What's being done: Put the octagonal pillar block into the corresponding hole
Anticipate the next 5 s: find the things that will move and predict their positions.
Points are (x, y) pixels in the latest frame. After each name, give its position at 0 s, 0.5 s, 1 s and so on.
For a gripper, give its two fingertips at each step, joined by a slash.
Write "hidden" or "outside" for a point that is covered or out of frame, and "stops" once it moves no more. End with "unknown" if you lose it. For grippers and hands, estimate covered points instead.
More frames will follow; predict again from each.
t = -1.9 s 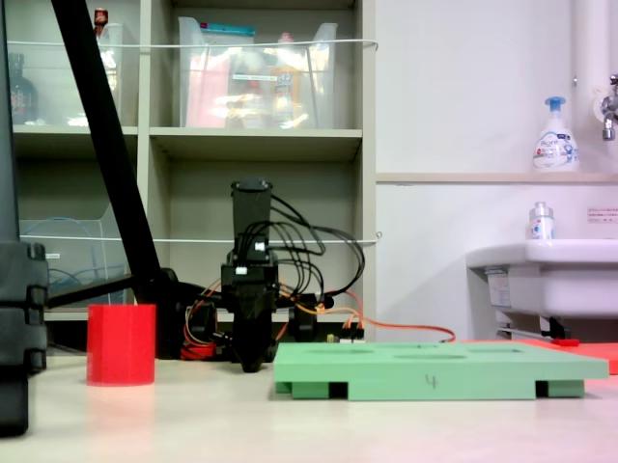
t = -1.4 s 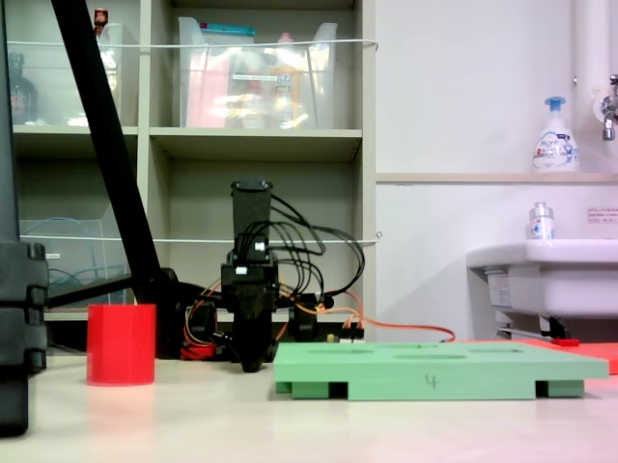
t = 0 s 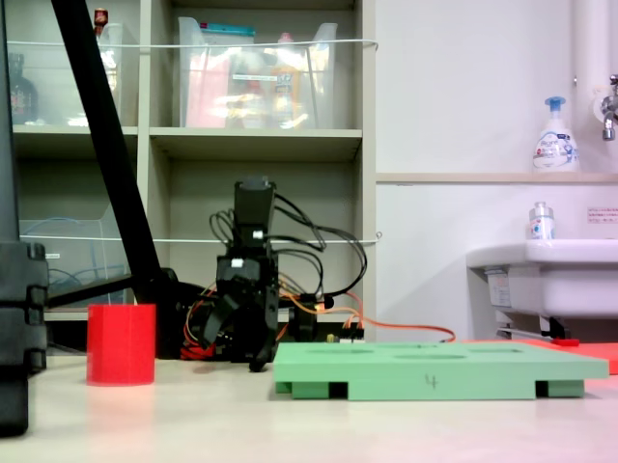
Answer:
black robot gripper: (205, 343)/(255, 368) (206, 294)/(269, 315) (207, 244)/(284, 262) (208, 194)/(298, 208) (227, 207)/(317, 221) (225, 212)/(313, 231) (149, 209)/(235, 249) (102, 215)/(185, 257) (84, 207)/(167, 252) (89, 209)/(178, 255) (86, 234)/(181, 272)

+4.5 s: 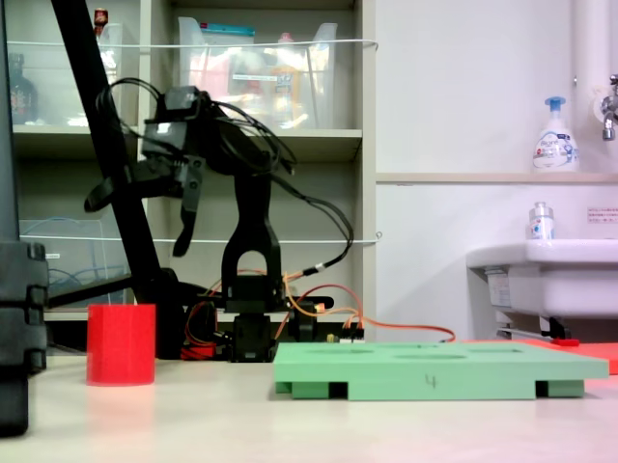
red octagonal pillar block: (121, 344) (121, 344) (121, 344) (121, 344) (121, 344) (126, 344) (135, 343) (140, 340) (138, 317) (148, 268) (194, 242)
black robot gripper: (89, 209)/(178, 255) (86, 234)/(181, 272) (83, 259)/(184, 290) (80, 278)/(179, 308) (80, 295)/(175, 328) (78, 316)/(174, 349) (86, 325)/(174, 356) (97, 323)/(176, 353) (104, 298)/(181, 317) (118, 246)/(194, 266) (163, 220)/(236, 243)

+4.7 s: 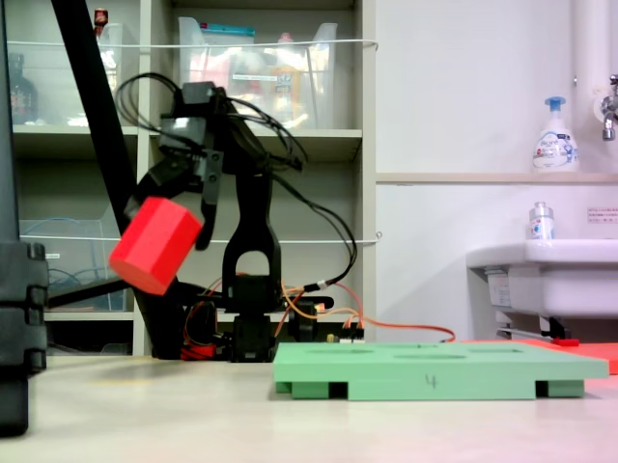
red octagonal pillar block: (155, 246) (219, 239) (283, 232) (311, 234) (315, 243) (322, 254) (335, 270) (346, 280) (343, 290) (339, 308) (343, 317)
black robot gripper: (127, 222)/(200, 248) (188, 219)/(260, 240) (249, 215)/(321, 232) (275, 219)/(347, 234) (279, 227)/(351, 242) (286, 238)/(359, 252) (297, 255)/(372, 268) (308, 266)/(383, 276) (306, 275)/(381, 285) (304, 296)/(378, 304) (307, 305)/(382, 313)

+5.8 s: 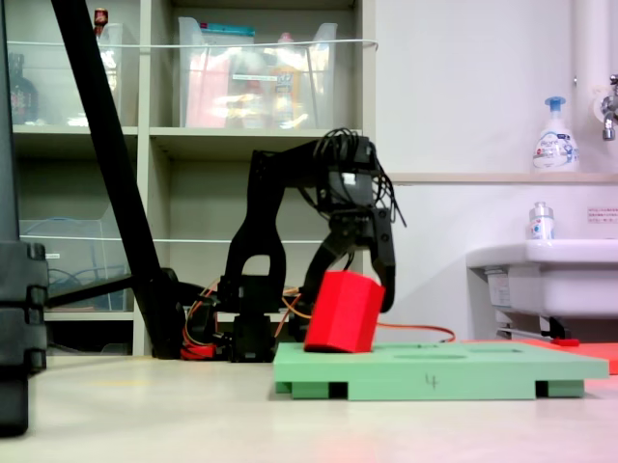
red octagonal pillar block: (344, 315) (344, 316) (346, 319) (346, 326) (341, 335) (337, 343) stops
black robot gripper: (307, 303)/(384, 311) (308, 303)/(386, 312) (311, 305)/(387, 315) (306, 309)/(386, 324) (288, 311)/(380, 337) (270, 313)/(374, 350) (263, 256)/(368, 289) (240, 213)/(329, 251) (208, 211)/(267, 265) (215, 285)/(249, 320) (237, 369)/(243, 369)

